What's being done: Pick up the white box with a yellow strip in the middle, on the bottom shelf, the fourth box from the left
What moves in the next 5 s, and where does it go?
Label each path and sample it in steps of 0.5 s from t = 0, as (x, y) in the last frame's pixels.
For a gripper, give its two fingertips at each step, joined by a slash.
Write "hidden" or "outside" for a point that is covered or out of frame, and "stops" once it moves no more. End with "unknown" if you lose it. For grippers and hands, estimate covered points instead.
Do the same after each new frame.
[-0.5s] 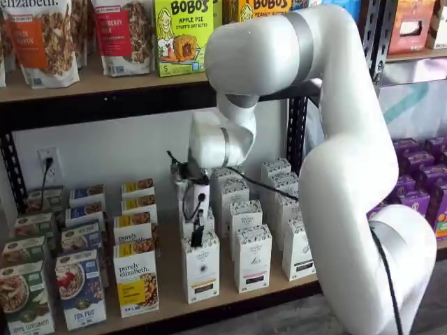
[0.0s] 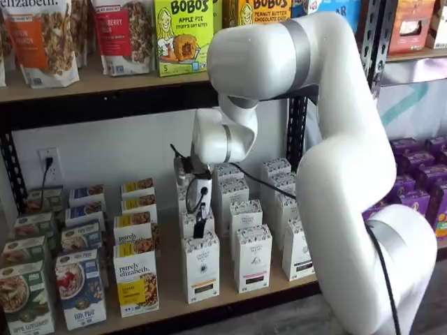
gripper: (198, 234)/(193, 213) (196, 237)/(191, 216) (198, 241)/(193, 219) (201, 243)/(196, 222) (204, 246)/(199, 225) (206, 248)/(200, 229) (205, 253)/(199, 233) (205, 256)/(200, 237) (205, 256)/(201, 240) (205, 256)/(201, 243) (205, 257)/(202, 244)

